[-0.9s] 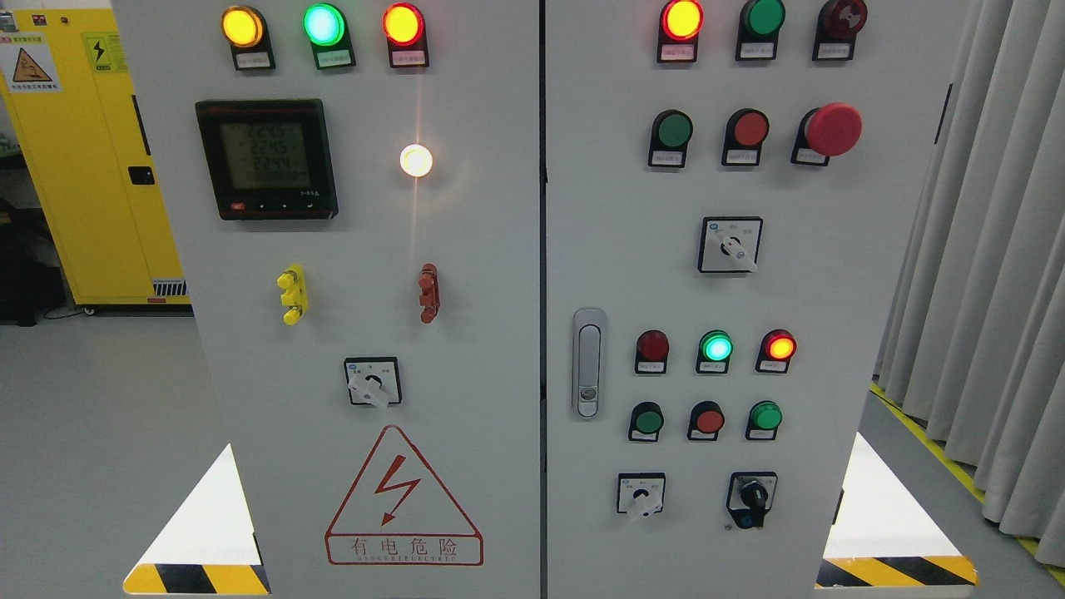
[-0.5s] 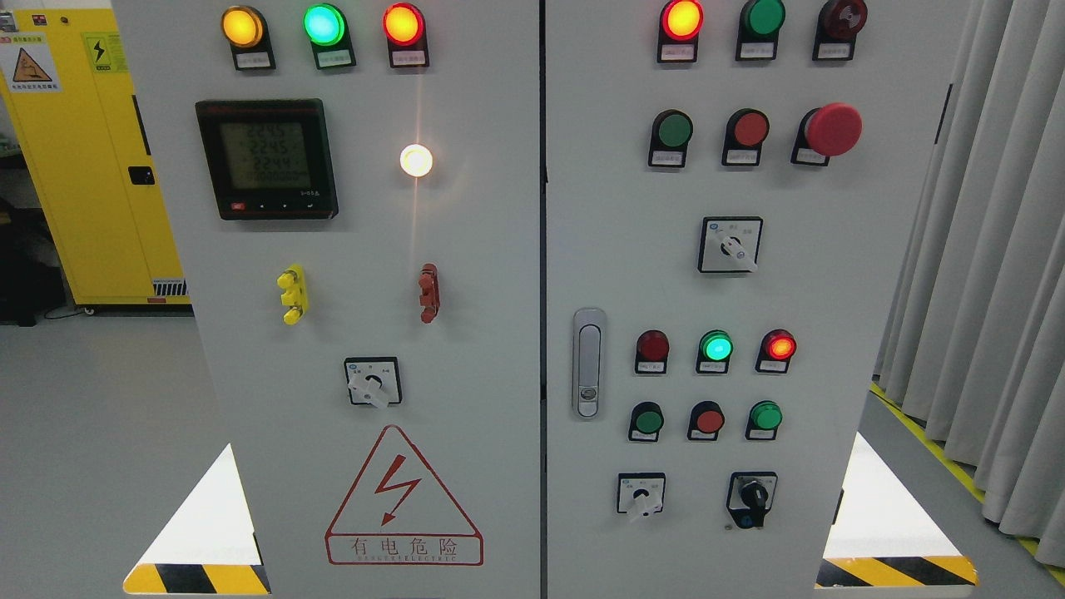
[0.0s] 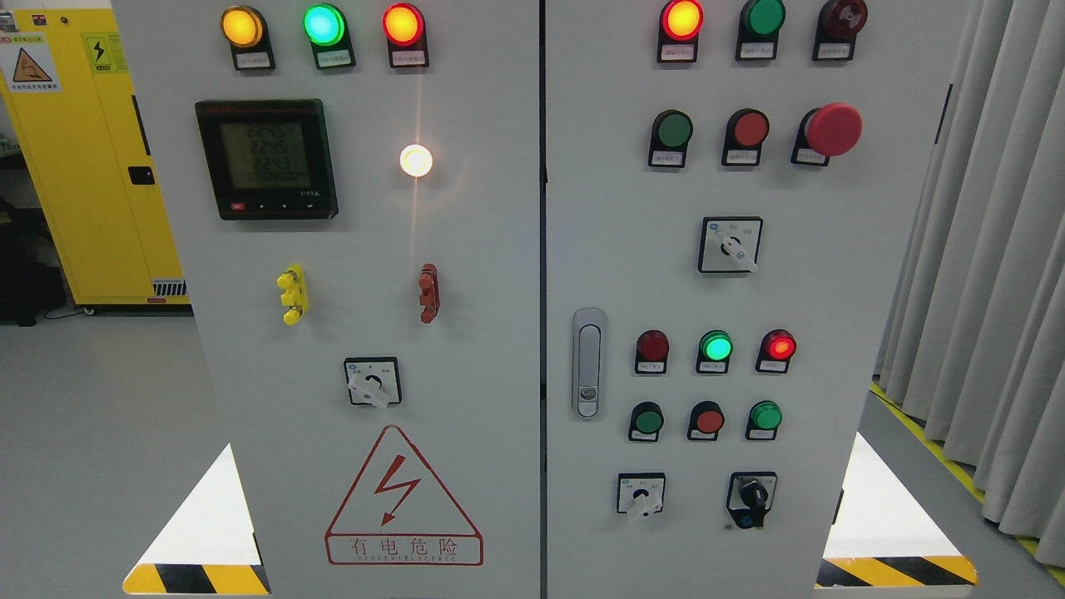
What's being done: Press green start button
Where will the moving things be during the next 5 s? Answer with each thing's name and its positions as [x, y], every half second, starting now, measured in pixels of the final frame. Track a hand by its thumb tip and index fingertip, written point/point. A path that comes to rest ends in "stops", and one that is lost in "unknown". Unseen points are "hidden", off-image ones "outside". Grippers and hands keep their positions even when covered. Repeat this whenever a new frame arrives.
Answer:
robot hand: outside outside outside outside outside outside [682, 597]/[671, 507] [676, 562]/[669, 454] [669, 536]/[661, 434] [664, 528]/[657, 427] [661, 524]/[656, 423]

